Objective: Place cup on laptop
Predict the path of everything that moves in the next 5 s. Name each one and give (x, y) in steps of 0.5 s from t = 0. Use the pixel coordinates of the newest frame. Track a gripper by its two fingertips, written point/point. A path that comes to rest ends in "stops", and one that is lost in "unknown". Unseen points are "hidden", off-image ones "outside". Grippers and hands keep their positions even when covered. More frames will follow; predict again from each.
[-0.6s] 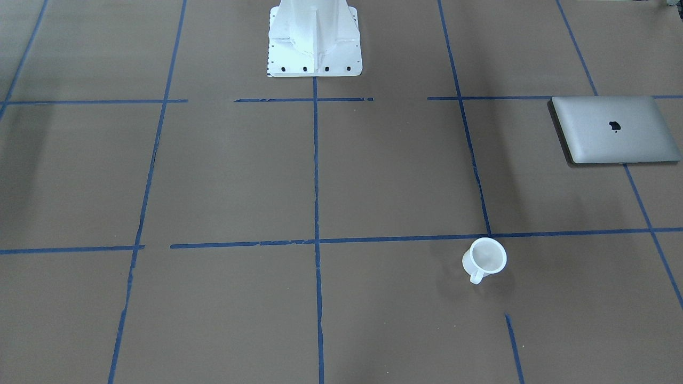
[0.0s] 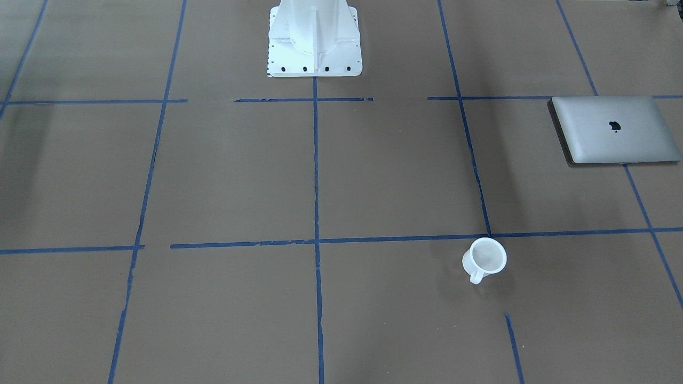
white cup with handle: (483, 259) (483, 259) (483, 259) (483, 259) (483, 259) (483, 259) (483, 259) (512, 238) (544, 213) (580, 172) (617, 121)
black robot gripper: outside outside outside (548, 246)/(558, 250) (520, 269)/(530, 273) (498, 272)/(507, 276) (476, 275)/(483, 278) (503, 254)/(511, 257) (538, 229)/(546, 233) (577, 187)/(584, 190) (617, 135)/(624, 137)

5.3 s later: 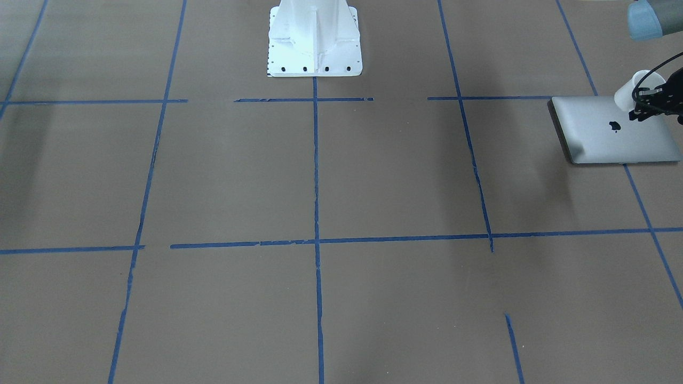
white cup with handle: (638, 92) (635, 101) (631, 110) (629, 115) (628, 118) stops
black robot gripper: (640, 105)/(647, 106) (636, 116)/(643, 117) (633, 127)/(639, 128) (633, 132)/(639, 133) (638, 131)/(644, 132) (642, 129)/(649, 130) outside outside outside outside outside

